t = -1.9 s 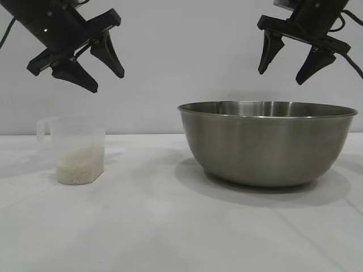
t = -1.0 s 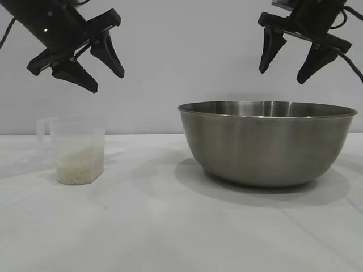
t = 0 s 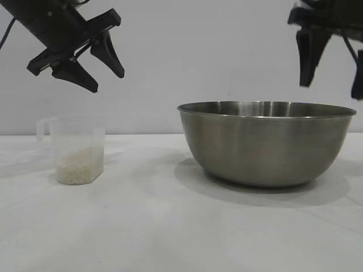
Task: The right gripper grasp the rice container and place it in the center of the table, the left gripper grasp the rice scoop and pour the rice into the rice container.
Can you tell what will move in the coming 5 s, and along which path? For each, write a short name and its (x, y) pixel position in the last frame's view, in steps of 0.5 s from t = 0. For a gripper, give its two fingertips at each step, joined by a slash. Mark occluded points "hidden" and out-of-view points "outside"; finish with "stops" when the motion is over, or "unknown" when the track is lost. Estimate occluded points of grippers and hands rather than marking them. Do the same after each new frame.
stainless steel bowl: (267, 142) (267, 142) (245, 142) (206, 145) stops
right gripper: (305, 85)/(357, 98) (323, 123)/(349, 136) (313, 127)/(321, 130) (281, 129)/(288, 132) (276, 102)/(309, 105) (296, 71)/(337, 75) outside outside outside outside outside

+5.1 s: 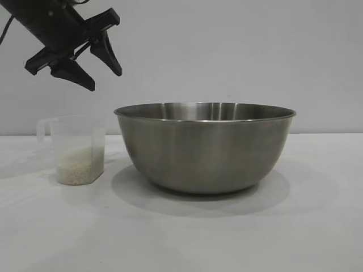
left gripper: (93, 88)/(120, 74) (92, 82)/(117, 71) outside outside outside outside outside outside outside outside (19, 76)/(14, 75)

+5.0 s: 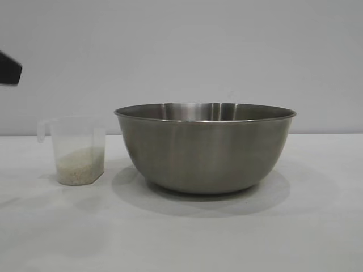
clear plastic rice scoop: (77, 149) (77, 149) (77, 149) (77, 149) (79, 149) (77, 149) (90, 113) (130, 57) (171, 41) (179, 43) (181, 46)
left gripper: (19, 76)/(14, 75) (10, 116)/(5, 114) (30, 134)/(24, 131) (43, 139)/(37, 134) (56, 142)/(59, 139) (59, 135)/(64, 135) (74, 100)/(79, 99) (119, 42)/(123, 39) (182, 7)/(184, 4) (199, 10)/(199, 7) (209, 12)/(207, 17)

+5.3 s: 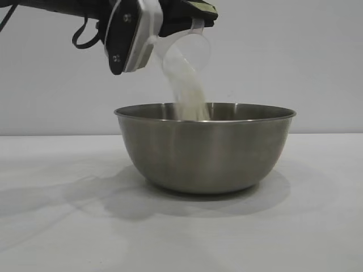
clear plastic rice scoop: (183, 48) (185, 49) (185, 49) (189, 43) (168, 36) (94, 55) (71, 99) (68, 136) (70, 147) stops
left gripper: (216, 13)/(213, 23) (221, 15)/(217, 25) (220, 13)/(217, 24) (210, 9)/(209, 6) (164, 8)/(165, 8) (98, 35)/(97, 34) (77, 83)/(76, 82) (69, 115)/(66, 115) (54, 138)/(47, 152) (36, 120)/(38, 134) (24, 94)/(21, 97)

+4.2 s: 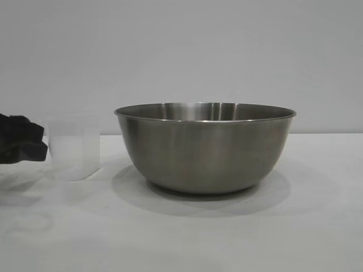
left gripper: (43, 134)/(46, 153) (31, 107)/(30, 116) (19, 81)/(14, 79) (6, 75)/(1, 73) outside outside outside outside outside outside outside

